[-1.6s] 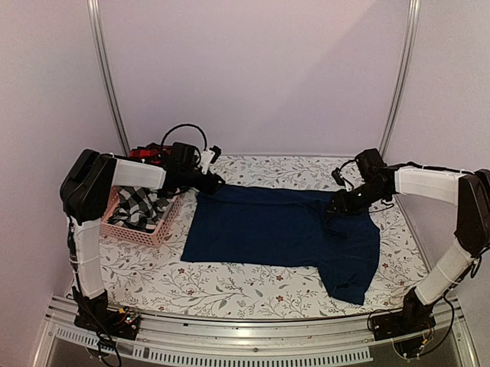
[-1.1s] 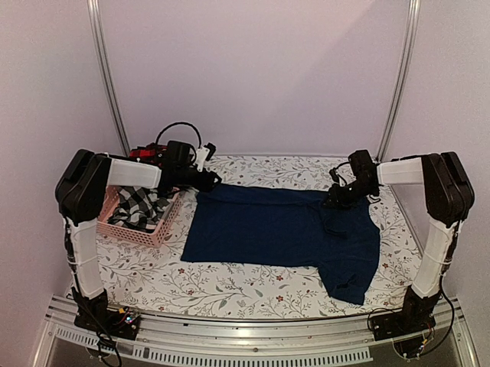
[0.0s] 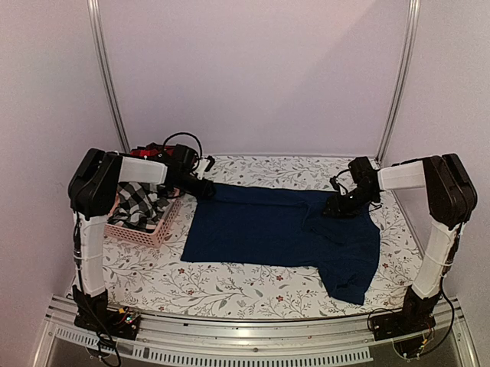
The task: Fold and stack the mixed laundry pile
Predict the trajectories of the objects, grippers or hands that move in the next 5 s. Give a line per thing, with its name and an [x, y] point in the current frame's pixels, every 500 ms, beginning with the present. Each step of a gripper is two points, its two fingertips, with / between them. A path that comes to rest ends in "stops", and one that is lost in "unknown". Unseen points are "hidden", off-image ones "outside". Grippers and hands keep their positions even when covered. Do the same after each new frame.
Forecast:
navy blue T-shirt: [289, 233] [290, 233] [290, 233] [290, 232] [281, 215] stops
robot's left gripper: [206, 190]/[215, 194] [201, 201]/[214, 207] [205, 165]/[224, 168] [210, 187]/[228, 191] [200, 176]/[221, 179] [221, 160]/[243, 170] [294, 232]/[301, 247] [280, 220]/[290, 235] [266, 213]/[278, 228] [246, 215]/[259, 229] [223, 212]/[242, 220]
robot's right gripper: [323, 215]/[335, 216] [339, 206]/[352, 209] [348, 193]/[360, 197] [345, 189]/[356, 192] [337, 172]/[349, 173] [344, 165]/[358, 169] [342, 220]/[351, 223] [330, 248]/[342, 249] [321, 245]/[324, 245] [301, 271]/[308, 270] [327, 271]/[340, 273]

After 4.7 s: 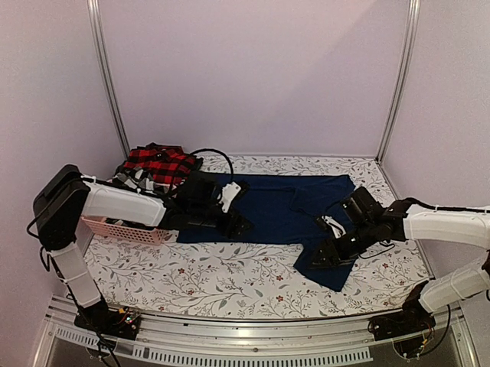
navy blue T-shirt: [281, 216] [281, 216] [281, 216] [281, 216] [282, 217] [284, 218] [285, 219] [288, 220] [288, 216] [286, 207] [285, 204]
robot's left gripper: [239, 214]/[253, 227] [210, 212]/[232, 215] [185, 220]/[208, 215] [177, 227]/[200, 221] [176, 235]/[193, 231] [178, 243]/[190, 238] [185, 245]/[185, 245] [183, 238]/[183, 238] [181, 220]/[181, 220] [183, 193]/[184, 193] [188, 192]/[188, 192]
robot's right gripper: [310, 265]/[320, 264] [337, 267]/[351, 273] [353, 255]/[366, 263] [350, 248]/[358, 252] [360, 241]/[360, 241] [361, 245]/[361, 245] [362, 249]/[362, 249] [363, 243]/[364, 243] [366, 225]/[366, 225] [361, 204]/[362, 205] [352, 201]/[352, 201]

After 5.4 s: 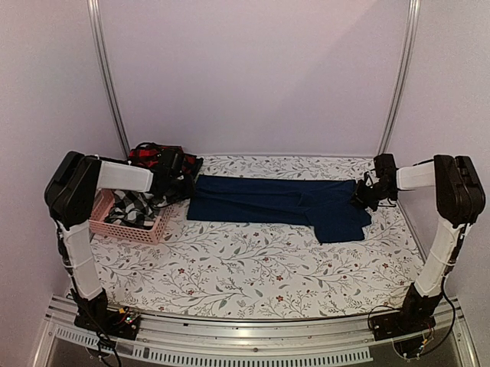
robot's left gripper: [190, 193]/[190, 193] [184, 191]/[201, 186] [184, 181]/[208, 177] [203, 210]/[226, 209] [194, 221]/[216, 219] [186, 215]/[209, 212] [183, 214]/[206, 211] [181, 213]/[205, 211] [181, 204]/[204, 201] [223, 200]/[243, 203] [303, 242]/[315, 249]
robot's right gripper: [350, 202]/[350, 202] [345, 197]/[353, 204] [355, 183]/[366, 191] [350, 211]/[358, 216] [356, 214]/[365, 220] [361, 215]/[368, 219] [364, 224]/[365, 225] [370, 228]/[370, 228] [365, 220]/[377, 227] [362, 240]/[374, 250] [361, 242]/[366, 247]

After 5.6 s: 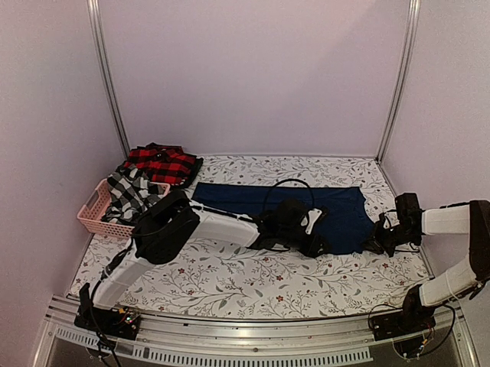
navy blue T-shirt: [287, 213] [286, 212] [282, 211] [282, 210] [281, 210] [281, 210] [281, 210] [281, 211] [280, 217] [279, 227] [278, 235]
robot's left gripper: [323, 246]/[330, 250] [321, 248]/[321, 248] [310, 206]/[310, 206] [304, 193]/[305, 193] [267, 193]/[282, 195] [243, 183]/[265, 185] [224, 192]/[248, 195] [227, 189]/[241, 192] [223, 210]/[233, 214] [228, 239]/[244, 244] [200, 224]/[215, 229]
robot's right gripper: [361, 245]/[362, 246] [361, 229]/[361, 230] [355, 195]/[355, 195] [347, 182]/[347, 182] [342, 187]/[343, 187] [345, 207]/[345, 207] [346, 195]/[357, 205] [322, 194]/[333, 199] [317, 199]/[328, 202] [318, 200]/[329, 202] [309, 216]/[313, 217]

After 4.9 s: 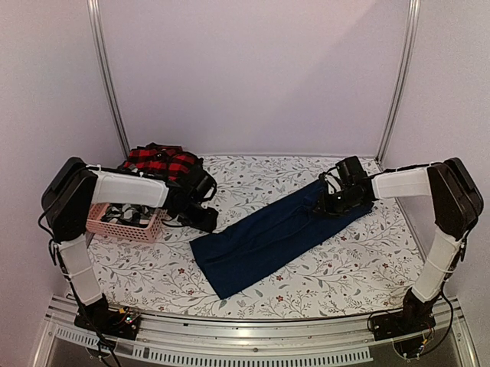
navy blue T-shirt: [278, 235] [277, 234] [284, 227] [286, 241] [284, 240] [282, 237] [282, 233] [282, 233] [282, 228] stops
robot's left gripper: [199, 223]/[215, 227] [210, 235]/[221, 240] [236, 265]/[242, 267] [226, 265]/[237, 271] [226, 238]/[241, 244] [195, 227]/[224, 231] [217, 216]/[244, 220] [236, 218]/[262, 227] [223, 217]/[249, 225] [225, 226]/[251, 234] [228, 272]/[243, 277]
robot's right gripper: [310, 212]/[316, 213] [297, 213]/[301, 213] [281, 201]/[285, 200] [316, 184]/[328, 184] [319, 191]/[325, 191] [301, 177]/[306, 176] [294, 173]/[304, 171] [300, 194]/[311, 193] [290, 181]/[301, 180] [302, 172]/[319, 173] [318, 237]/[329, 239]

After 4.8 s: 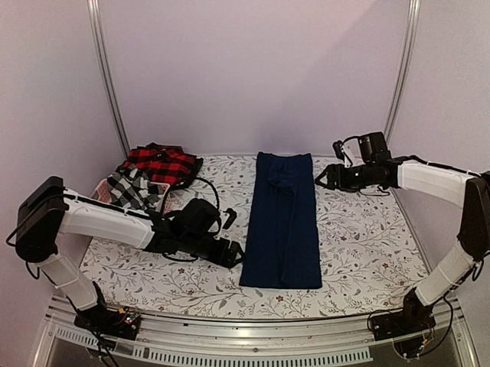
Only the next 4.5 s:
navy blue T-shirt: [283, 224] [283, 224] [283, 224] [283, 225] [283, 230] [285, 213] [285, 201] [285, 196] stops
robot's left gripper: [225, 252]/[246, 259] [231, 285]/[243, 287] [238, 284]/[248, 285] [246, 286]/[246, 286] [245, 289]/[245, 289] [254, 240]/[255, 240] [256, 203]/[257, 203] [255, 195]/[255, 195] [233, 199]/[248, 199] [233, 221]/[241, 221]
robot's right gripper: [314, 182]/[328, 184] [323, 260]/[332, 263] [317, 282]/[325, 284] [315, 286]/[315, 287] [316, 279]/[317, 280] [319, 239]/[319, 239] [313, 197]/[313, 197] [311, 193]/[312, 193] [317, 188]/[327, 192] [323, 221]/[330, 224]

